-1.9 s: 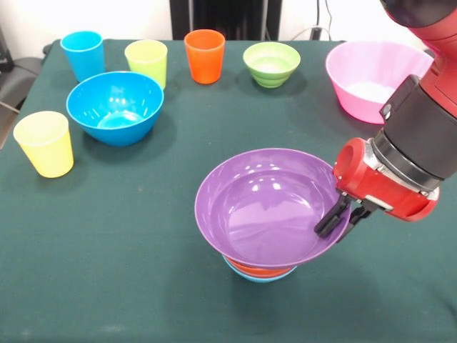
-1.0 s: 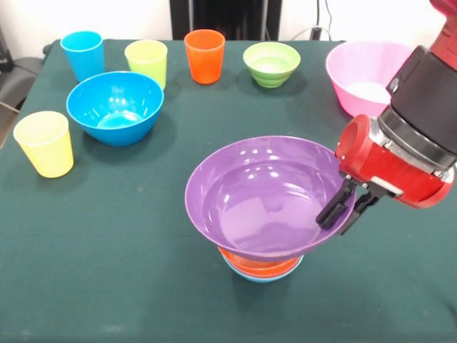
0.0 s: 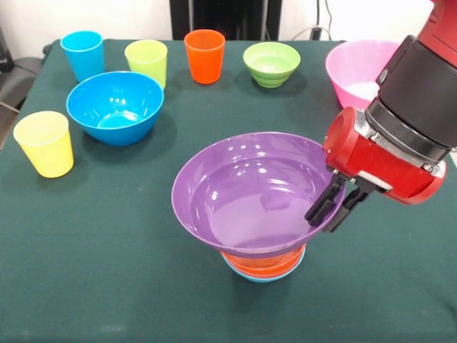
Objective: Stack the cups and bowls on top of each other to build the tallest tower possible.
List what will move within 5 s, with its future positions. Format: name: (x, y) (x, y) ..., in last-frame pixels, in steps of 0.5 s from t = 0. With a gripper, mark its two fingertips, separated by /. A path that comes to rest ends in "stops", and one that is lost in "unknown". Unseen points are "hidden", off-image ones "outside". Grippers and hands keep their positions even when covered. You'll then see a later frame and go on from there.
purple bowl: (258, 195) (259, 202) (258, 209) (250, 214) (236, 209) (228, 203) (230, 202) (233, 200) (236, 207) (239, 213) (246, 213)
red robot gripper: (310, 222)/(326, 229) (311, 228)/(328, 235) (310, 235)/(327, 242) (301, 239)/(317, 246) (285, 232)/(300, 240) (277, 227)/(293, 235) (278, 227)/(294, 235) (281, 225)/(296, 233) (285, 230)/(300, 238) (287, 237)/(302, 244) (295, 236)/(310, 243)

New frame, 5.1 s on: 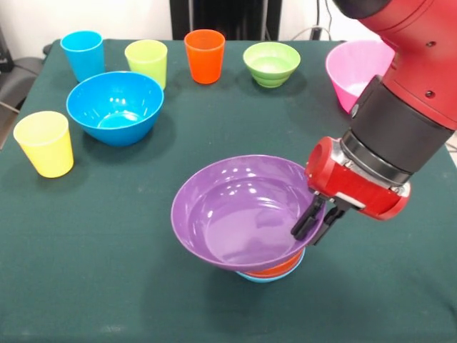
purple bowl: (248, 213) (264, 212) stops
red robot gripper: (296, 236)/(311, 243) (312, 234)/(326, 241) (313, 233)/(328, 240) (313, 233)/(327, 240) (313, 233)/(327, 240) (313, 233)/(327, 240) (313, 233)/(327, 240) (313, 233)/(327, 240) (310, 232)/(329, 241) (298, 227)/(338, 245) (300, 227)/(339, 245)

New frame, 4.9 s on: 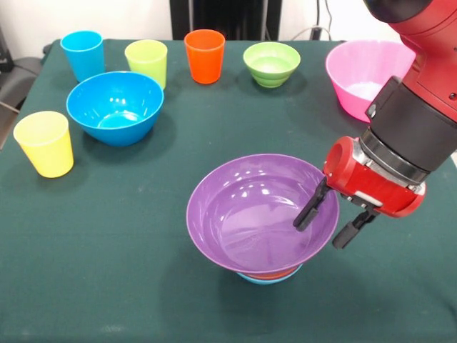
red robot gripper: (298, 227)/(338, 245) (308, 224)/(348, 242) (327, 216)/(370, 235) (341, 206)/(385, 226) (316, 192)/(358, 213) (301, 194)/(343, 215) (296, 202)/(339, 222) (296, 197)/(338, 217) (298, 197)/(339, 217) (304, 197)/(343, 216) (309, 197)/(348, 215)

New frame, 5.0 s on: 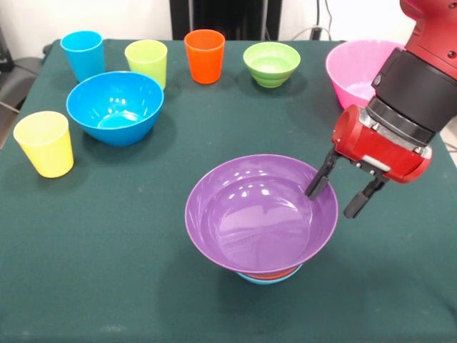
red robot gripper: (310, 197)/(348, 215) (314, 195)/(353, 214) (315, 195)/(354, 213) (316, 193)/(355, 212) (313, 191)/(354, 210) (306, 190)/(348, 210) (301, 190)/(343, 211) (299, 190)/(342, 211) (295, 194)/(339, 215) (288, 200)/(333, 220) (290, 202)/(334, 222)

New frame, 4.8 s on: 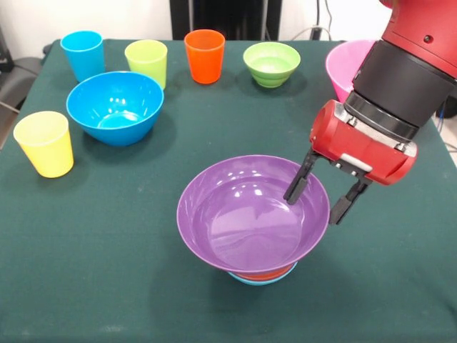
red robot gripper: (288, 201)/(333, 222) (291, 202)/(335, 222) (295, 202)/(339, 222) (302, 193)/(348, 213) (309, 175)/(358, 197) (297, 150)/(345, 172) (270, 127)/(317, 150) (237, 118)/(282, 141) (202, 114)/(245, 138) (188, 113)/(230, 136) (203, 109)/(241, 129)

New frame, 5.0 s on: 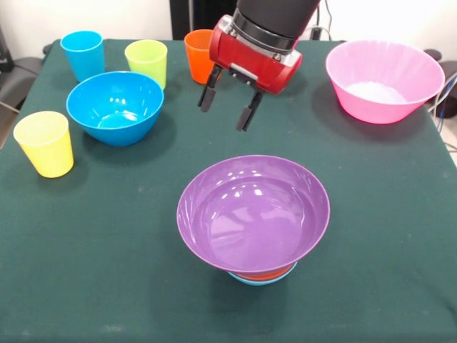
red robot gripper: (203, 109)/(241, 129) (218, 98)/(255, 117) (240, 85)/(275, 103) (279, 75)/(315, 91) (289, 67)/(325, 83) (276, 56)/(310, 72) (260, 51)/(292, 66) (254, 65)/(286, 80) (262, 78)/(294, 92) (263, 73)/(294, 87) (264, 71)/(295, 85)

